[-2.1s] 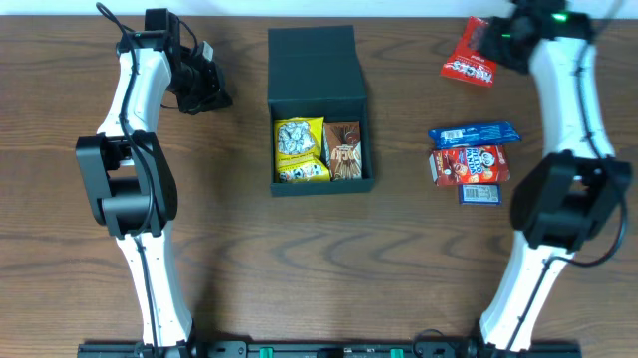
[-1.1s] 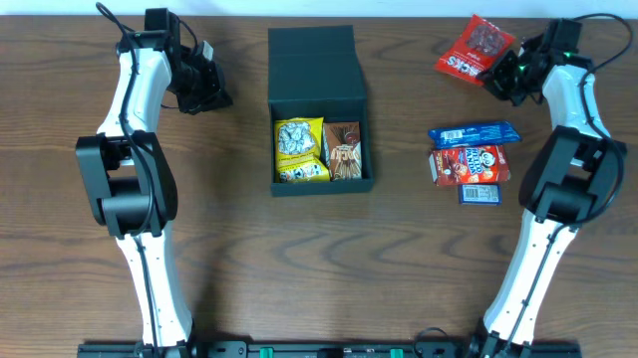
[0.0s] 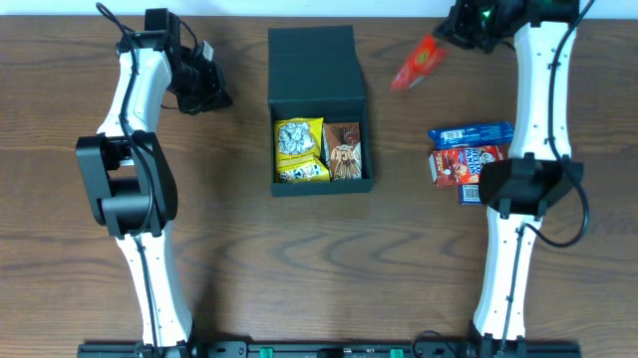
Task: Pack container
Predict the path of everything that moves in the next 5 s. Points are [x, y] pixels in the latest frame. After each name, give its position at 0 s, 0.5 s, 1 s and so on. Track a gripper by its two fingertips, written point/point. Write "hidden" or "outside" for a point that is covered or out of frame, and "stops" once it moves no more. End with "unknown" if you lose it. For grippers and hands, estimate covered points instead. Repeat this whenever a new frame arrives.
red Hacks candy bag: [419, 62] [397, 110] [394, 116] [394, 116] [394, 112] [391, 96] [368, 73] [305, 112] [291, 131] [289, 141] [292, 141]
robot's left gripper: [230, 102]/[231, 102] [228, 91]/[228, 90] [227, 93]/[228, 93] [227, 94]/[228, 93] [227, 94]/[228, 93] [227, 94]/[228, 93] [227, 94]/[228, 93] [227, 93]/[228, 92] [213, 90]/[214, 90] stops
robot's right gripper: [434, 27]/[434, 27] [417, 41]/[417, 41] [403, 99]/[436, 94] [380, 119]/[414, 108] [389, 119]/[402, 115] [401, 94]/[401, 94] [375, 72]/[376, 71] [311, 121]/[312, 120] [291, 141]/[292, 141] [296, 154]/[297, 154] [274, 145]/[320, 148]

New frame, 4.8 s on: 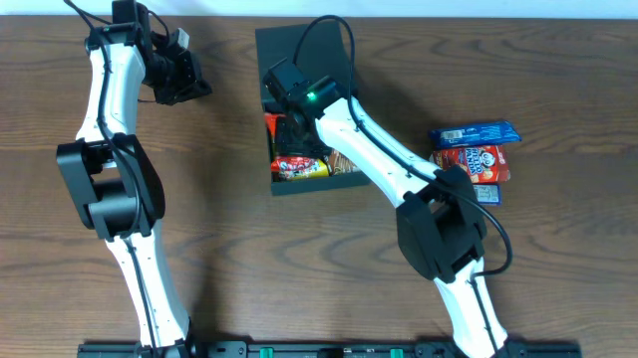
robot's left gripper: [209, 90]/[210, 90] [209, 90]/[210, 90] [214, 89]/[214, 89] [215, 90]/[216, 89] [215, 89]/[216, 89] [215, 90]/[216, 89] [216, 90]/[216, 89] [216, 90]/[216, 89] [221, 92]/[222, 92] [242, 97]/[242, 97] [263, 97]/[264, 96]
robot's right gripper: [284, 150]/[304, 152] [311, 111]/[312, 111] [301, 146]/[301, 146] [295, 153]/[295, 153] [311, 116]/[311, 116] [313, 152]/[313, 152] [307, 155]/[307, 155] [299, 159]/[299, 159] [306, 133]/[306, 133] [341, 133]/[341, 133] [336, 140]/[336, 140]

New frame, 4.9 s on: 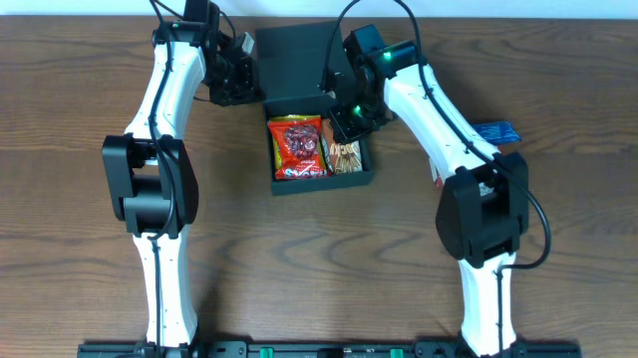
robot's left gripper: [263, 97]/[264, 96] [252, 104]/[252, 104] [265, 110]/[266, 110] [272, 103]/[272, 102] [274, 103]/[275, 103] [274, 103]/[275, 103] [275, 104]/[275, 103] [275, 104]/[275, 103] [274, 104]/[275, 103] [275, 103]/[275, 103] [269, 102]/[269, 102]
robot's right gripper: [336, 140]/[336, 140] [338, 139]/[338, 139] [336, 140]/[336, 140] [326, 152]/[326, 152] [318, 148]/[318, 148] [318, 154]/[318, 154] [324, 126]/[324, 126] [313, 135]/[313, 135] [309, 139]/[309, 139] [327, 78]/[327, 78] [432, 54]/[432, 54]

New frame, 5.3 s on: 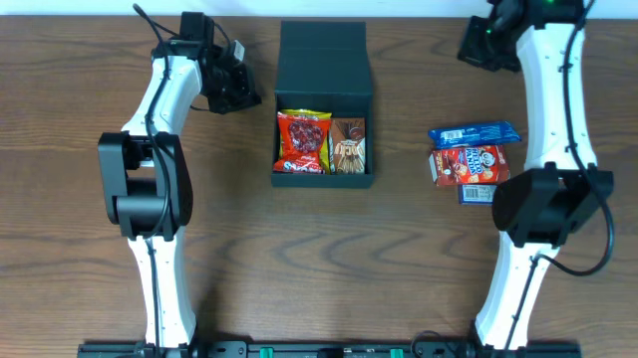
robot's right gripper: [475, 61]/[475, 61] [501, 112]/[501, 112] [535, 134]/[535, 134] [504, 163]/[527, 170] [467, 139]/[509, 164] [450, 124]/[472, 166] [448, 139]/[465, 175] [458, 144]/[473, 177] [457, 145]/[473, 179] [456, 147]/[471, 180] [455, 155]/[469, 178]

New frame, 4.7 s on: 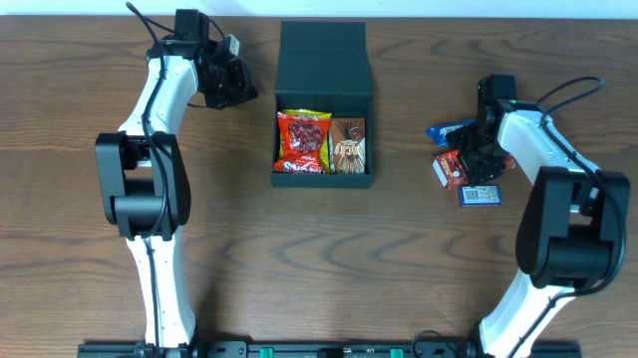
red Hello Panda box: [473, 164] [477, 156] [430, 112] [375, 97] [347, 126] [349, 133] stops
robot's left gripper: [256, 93]/[256, 93] [256, 93]/[256, 93] [256, 93]/[256, 92] [250, 93]/[251, 92] [225, 91]/[225, 90] stops
robot's right gripper: [456, 151]/[470, 179] [458, 157]/[474, 179] [438, 86]/[457, 103] [343, 98]/[366, 103] [329, 138]/[353, 139] [330, 135]/[367, 138] [348, 95]/[355, 96] [345, 141]/[345, 141] [356, 116]/[356, 116] [445, 97]/[467, 117] [476, 107]/[486, 135]

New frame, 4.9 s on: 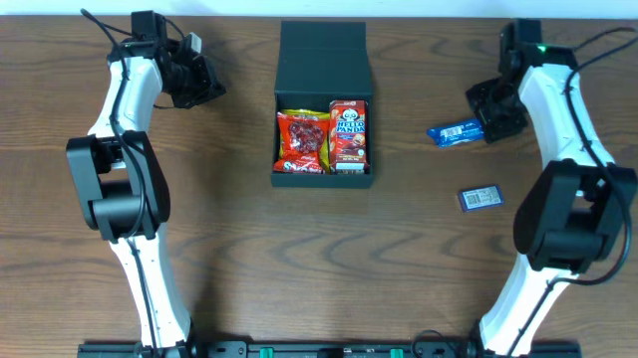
long blue snack packet: [473, 129] [472, 128] [472, 126] [478, 109] [483, 91] [432, 98] [367, 112] [328, 124] [328, 130] stops
robot's right gripper: [476, 110]/[487, 138] [461, 106]/[467, 133] [457, 116]/[463, 143] [461, 125]/[465, 143] [464, 98]/[470, 114] [388, 56]/[402, 67] [330, 114]/[348, 118] [319, 139]/[336, 142] [317, 138]/[335, 141] [309, 138]/[343, 144] [342, 100]/[364, 103]

